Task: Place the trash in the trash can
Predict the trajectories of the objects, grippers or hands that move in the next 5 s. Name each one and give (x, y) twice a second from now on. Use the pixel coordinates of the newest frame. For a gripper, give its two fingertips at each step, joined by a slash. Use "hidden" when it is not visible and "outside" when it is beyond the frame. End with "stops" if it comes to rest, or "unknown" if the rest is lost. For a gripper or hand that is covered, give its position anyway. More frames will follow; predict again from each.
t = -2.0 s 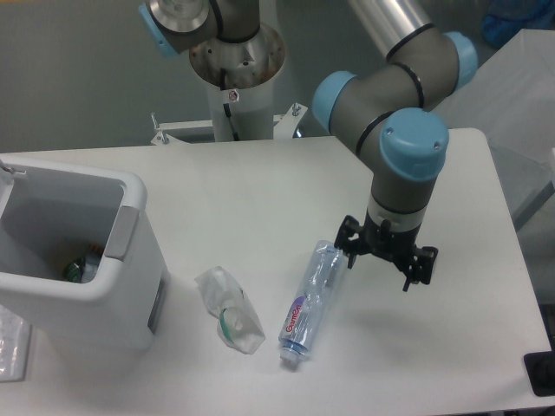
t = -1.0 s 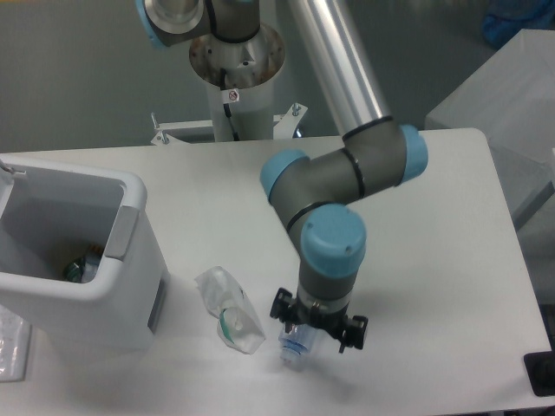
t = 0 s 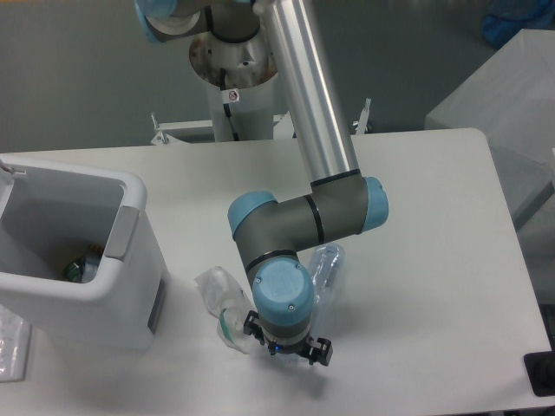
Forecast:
clear plastic bottle: (311, 301) (310, 302) (304, 301) (305, 297) (306, 305) (314, 307) (317, 308) (251, 267) (127, 224) (72, 216) (40, 225)
gripper: (312, 359)/(267, 341) (310, 358)/(273, 343) (300, 357)/(281, 350) (298, 356)/(284, 351) (307, 369)/(291, 364) (321, 369)/(304, 363) (326, 364)/(305, 355) (252, 299)/(228, 284) (110, 246)/(86, 223) outside outside

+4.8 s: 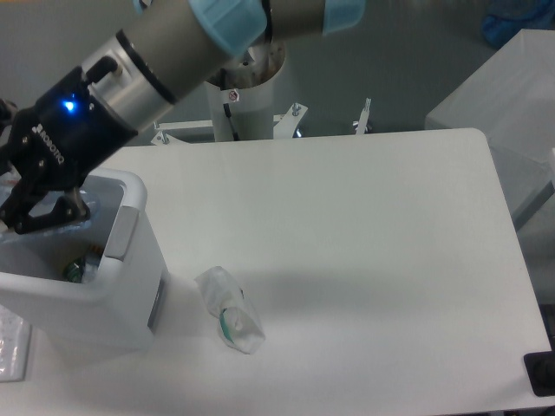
clear plastic bottle: (42, 211) (39, 243) (64, 261) (75, 269) stops
white and green plastic wrapper: (231, 310) (231, 310) (231, 310) (231, 310) (231, 310) (231, 310) (231, 310) (231, 310) (226, 308) (245, 328) (249, 337)
gripper: outside (1, 272)/outside (36, 275)/outside (213, 305)/(153, 263) (295, 334)/(238, 311) (298, 330)/(246, 317) (278, 314)/(230, 302) (263, 311)/(227, 301) (247, 305)/(247, 305) (267, 323)/(267, 323) (295, 338)/(295, 338)

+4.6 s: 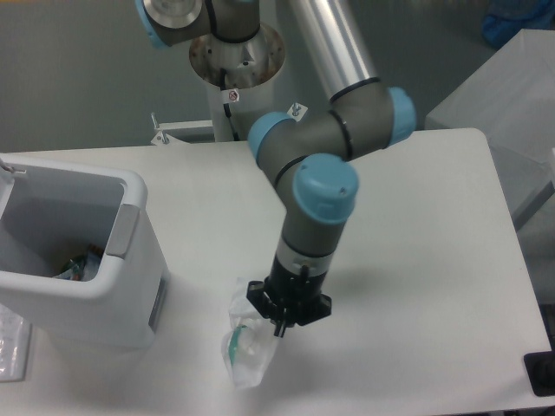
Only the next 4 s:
white and green plastic wrapper: (251, 334) (249, 338) (143, 277) (78, 247) (64, 238) (67, 247) (69, 252) stops
gripper: (282, 329)/(282, 329) (290, 334)/(290, 334) (202, 268)/(202, 268) (105, 244)/(103, 242) (131, 235)/(80, 189) (148, 232)/(92, 187) (186, 280)/(128, 237) (358, 335)/(296, 315) (426, 297)/(370, 275)

